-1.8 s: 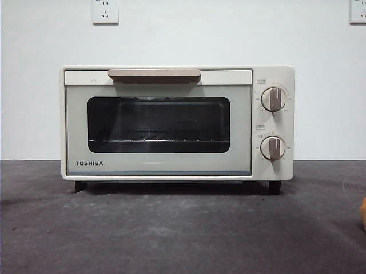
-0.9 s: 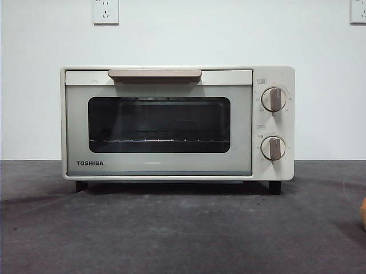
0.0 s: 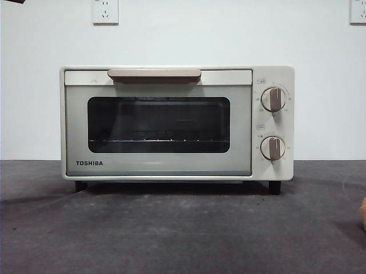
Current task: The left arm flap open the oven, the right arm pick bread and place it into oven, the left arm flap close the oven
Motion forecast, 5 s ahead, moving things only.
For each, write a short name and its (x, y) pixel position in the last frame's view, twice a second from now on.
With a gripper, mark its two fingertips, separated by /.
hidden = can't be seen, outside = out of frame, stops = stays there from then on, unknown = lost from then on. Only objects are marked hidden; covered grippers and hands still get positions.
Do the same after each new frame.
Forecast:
golden bread roll: (364, 214) (364, 214) (364, 214) (364, 214) (365, 214) (365, 188) (361, 82) hidden hidden hidden hidden
left gripper: (25, 1)/(23, 3) (26, 1)/(25, 2) (27, 1)/(25, 2) (27, 1)/(25, 4) (26, 2)/(24, 6) (27, 5)/(24, 9) outside (111, 5)/(107, 10) (145, 55)/(141, 59) (150, 68)/(145, 72) (146, 84)/(141, 88)
right gripper: outside outside (360, 148)/(365, 146) (361, 194)/(365, 192) (365, 217)/(365, 215) (365, 190)/(365, 189) outside outside outside outside outside

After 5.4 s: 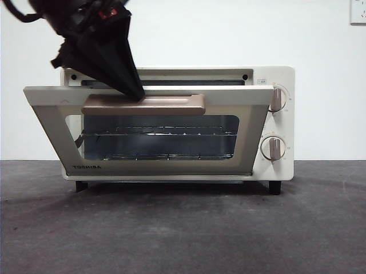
golden bread roll: hidden hidden hidden hidden (219, 47) (178, 97) (179, 117) (182, 126) (181, 131) stops
oven door with glass window: (152, 130) (149, 152) (151, 190) stops
left gripper: (144, 96)/(138, 101) (134, 126)/(127, 132) (102, 95)/(95, 102) (54, 19)/(47, 26) outside outside outside outside outside (17, 93)/(10, 99) (5, 177)/(2, 182)
right gripper: outside outside outside outside (205, 28)/(231, 39) (171, 83)/(193, 94) (170, 104)/(196, 117) (168, 72)/(208, 100) (167, 48)/(214, 86) outside outside

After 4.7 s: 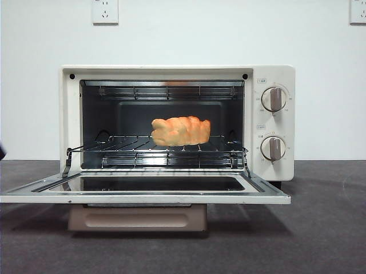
golden bread roll: (181, 131) (182, 132) (186, 132) (184, 131) (184, 131) (186, 122) (188, 127) stops
oven door with glass window: (151, 190) (151, 195) (152, 192) (146, 187) (146, 187) (154, 143) (162, 124) stops
cream toaster oven: (177, 124) (179, 125) (185, 126) (182, 124) stops
left gripper: (5, 153)/(1, 159) (6, 197)/(3, 202) (18, 191)/(12, 197) (13, 168)/(9, 174) (8, 209)/(3, 215) (47, 148)/(46, 150) (74, 49)/(74, 52) outside outside outside outside

